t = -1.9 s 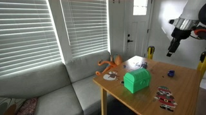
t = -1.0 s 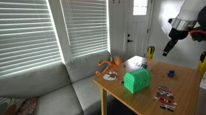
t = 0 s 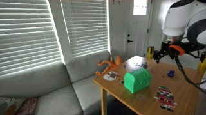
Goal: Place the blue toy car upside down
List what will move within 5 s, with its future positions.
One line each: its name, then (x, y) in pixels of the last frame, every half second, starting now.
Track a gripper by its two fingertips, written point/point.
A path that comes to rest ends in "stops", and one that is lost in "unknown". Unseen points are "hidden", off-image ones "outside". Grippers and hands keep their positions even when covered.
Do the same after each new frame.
gripper: (171, 59)/(157, 62) (170, 60)/(156, 63) (172, 68)/(157, 68) (178, 73)/(162, 72) (181, 73)/(165, 73) (183, 74)/(166, 73) (181, 74)/(165, 73) (179, 74)/(164, 73) (177, 75)/(163, 74) (173, 75)/(164, 74) (171, 74)/(165, 74)

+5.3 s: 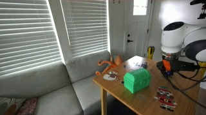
blue toy car: (169, 73) (166, 71) (163, 70) (161, 69) (160, 69) (166, 71) (173, 75) (176, 79) (177, 80) (181, 82) (183, 85)
gripper: (171, 74)/(165, 74) (168, 73)/(162, 72) (164, 71)/(158, 69) (165, 70)/(159, 67) (163, 70)/(158, 67) (170, 72)/(164, 68) (179, 74)/(172, 71) (181, 79)/(175, 75) (185, 79)/(177, 76) (189, 82)/(181, 78) (189, 85)/(182, 81)

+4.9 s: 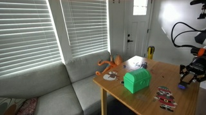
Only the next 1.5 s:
gripper: (190, 85)/(183, 82) (190, 81)/(176, 75) (198, 68)/(177, 64) (199, 59)/(178, 58)

